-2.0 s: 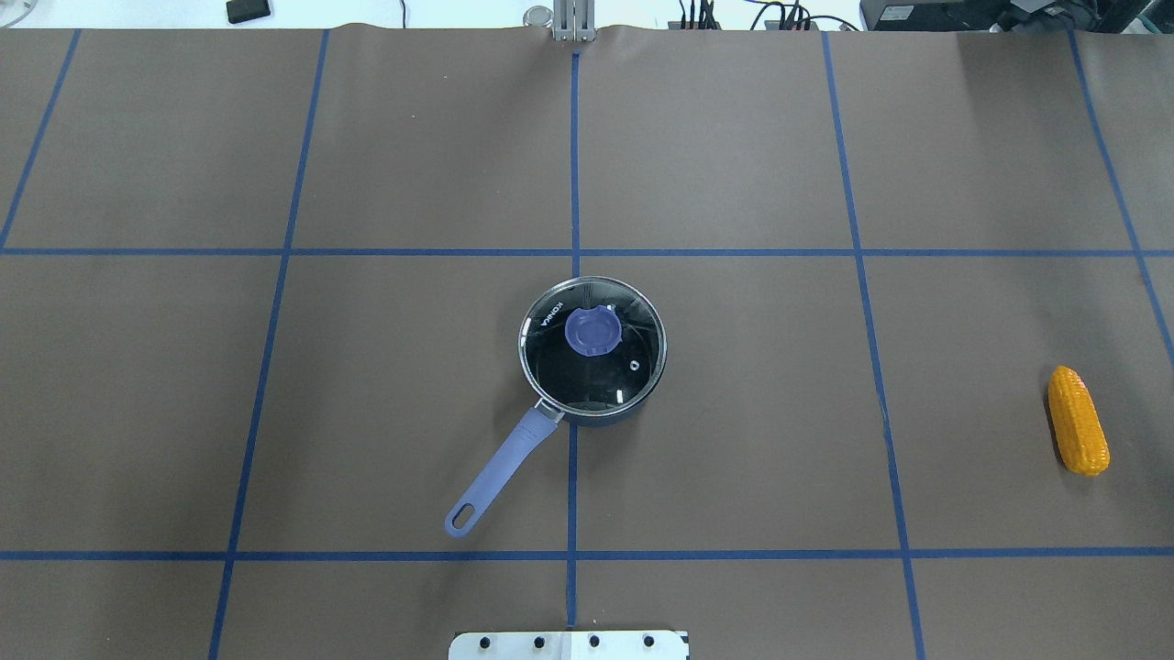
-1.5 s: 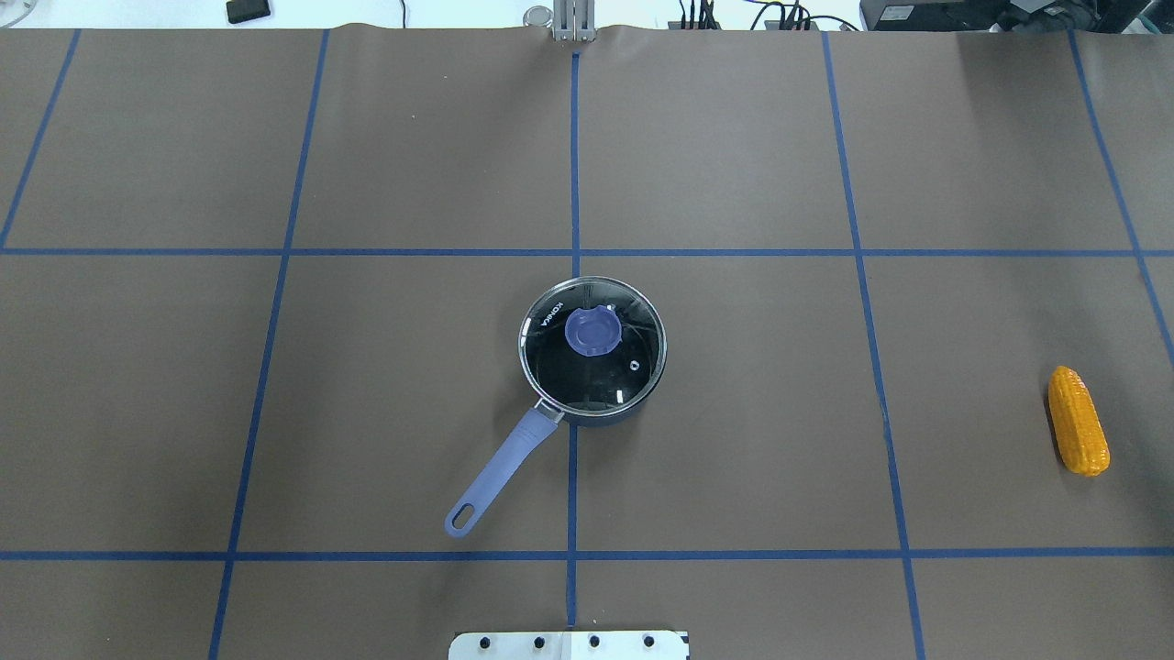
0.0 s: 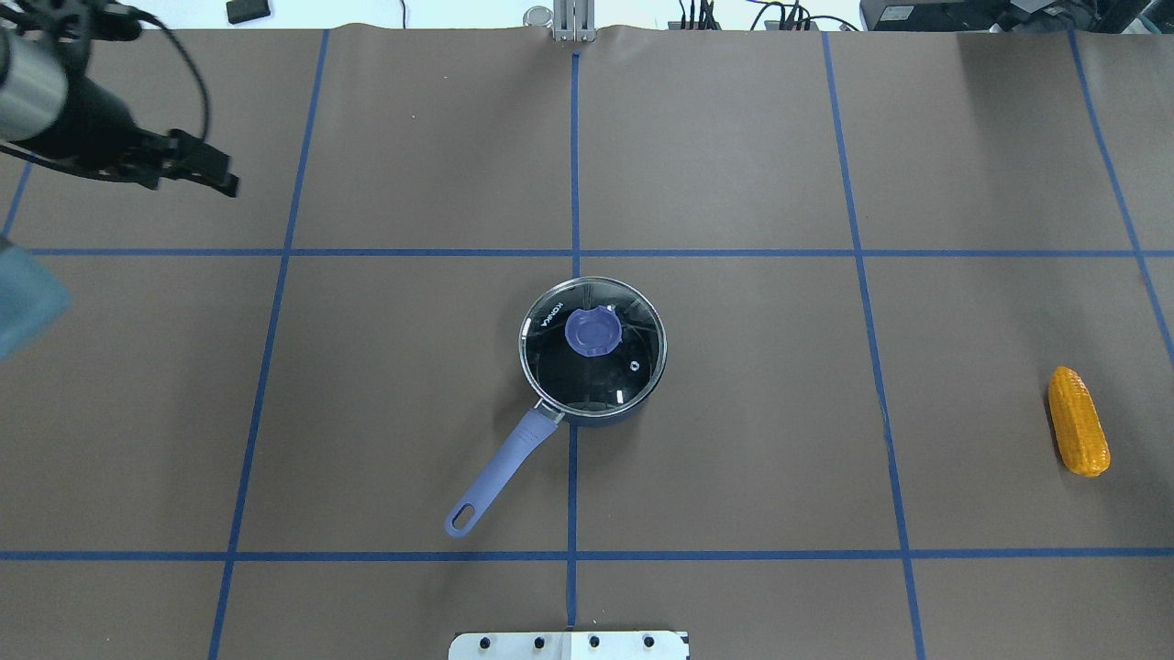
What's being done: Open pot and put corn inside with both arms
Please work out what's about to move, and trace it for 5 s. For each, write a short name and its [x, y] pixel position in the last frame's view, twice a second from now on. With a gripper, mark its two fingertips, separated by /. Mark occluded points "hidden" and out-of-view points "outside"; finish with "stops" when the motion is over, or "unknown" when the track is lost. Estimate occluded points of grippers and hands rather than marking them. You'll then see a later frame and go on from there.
glass lid with blue knob: [593, 345] [593, 345] [593, 345] [593, 345] [593, 345] [594, 343] [595, 338] [480, 298] [287, 282] [160, 324] [103, 366]
robot's left gripper: [161, 183]/[233, 191] [379, 245]/[459, 245] [516, 299]/[595, 296] [551, 323]/[630, 319] [563, 340]/[639, 339] [565, 342]/[637, 341] [572, 334]/[626, 333] [464, 293]/[519, 301] [254, 260]/[303, 283] [122, 309]/[158, 341] [71, 353]/[103, 383]

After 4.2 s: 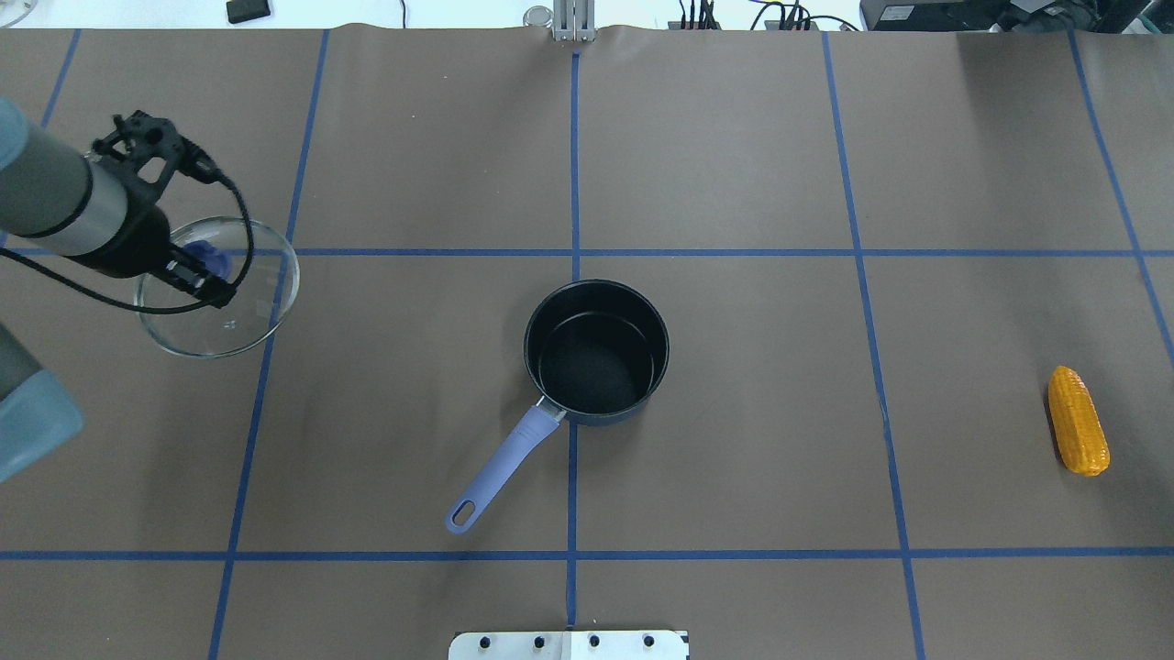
glass lid with blue knob: [218, 286] [119, 350] [99, 372] stops
yellow corn cob: [1079, 422] [1079, 422] [1079, 422] [1079, 422] [1079, 422] [1079, 422] [1079, 422] [1079, 422] [1079, 422] [1058, 438] [1049, 442]
robot's left gripper: [191, 269]/[235, 297] [88, 334]/[122, 367] [70, 359]/[101, 388] [70, 359]/[102, 389] [48, 345]/[92, 384] outside outside outside stops
robot's right gripper: outside outside outside outside outside outside [1123, 228]/outside [1058, 334]/[1126, 333] [1031, 399]/[1098, 395] [1035, 429]/[1093, 424] [1034, 432]/[1088, 427]

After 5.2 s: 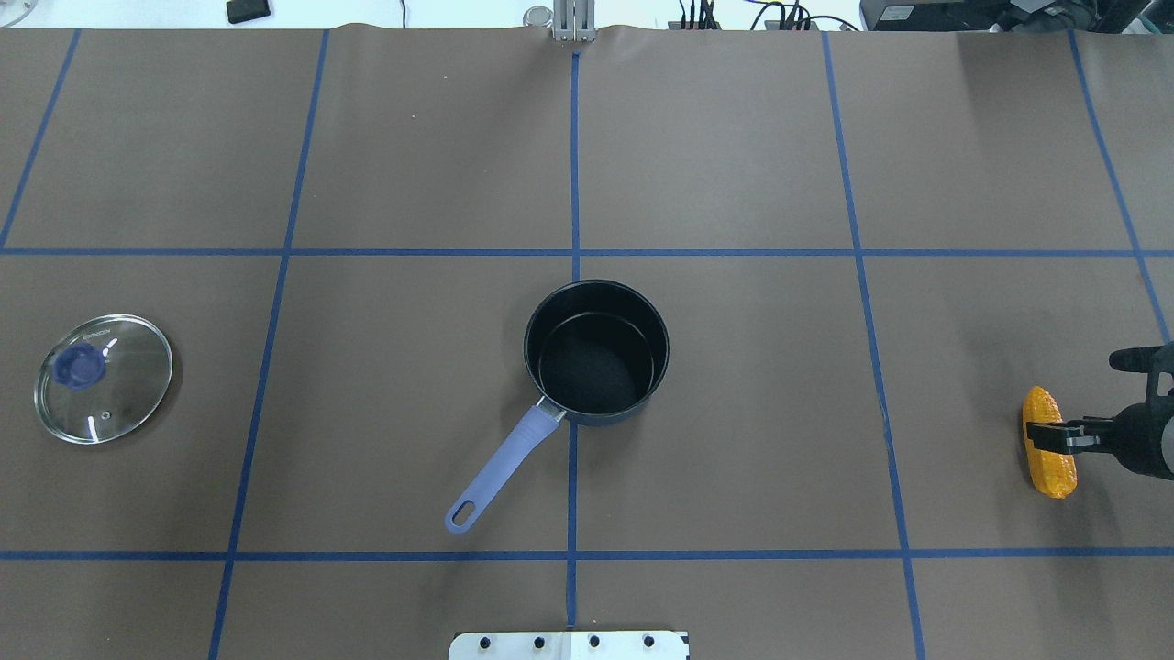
yellow corn cob: [1047, 442] [1037, 440] [930, 367] [743, 294] [601, 295] [586, 353] stops
robot's right gripper: [1028, 431]/[1081, 425] [1011, 425]/[1039, 422] [921, 360]/[947, 358] [717, 262]/[747, 266] [580, 271]/[613, 277] [565, 250]/[639, 267] [747, 137]/[822, 140] [1027, 137]/[1100, 123] outside outside outside

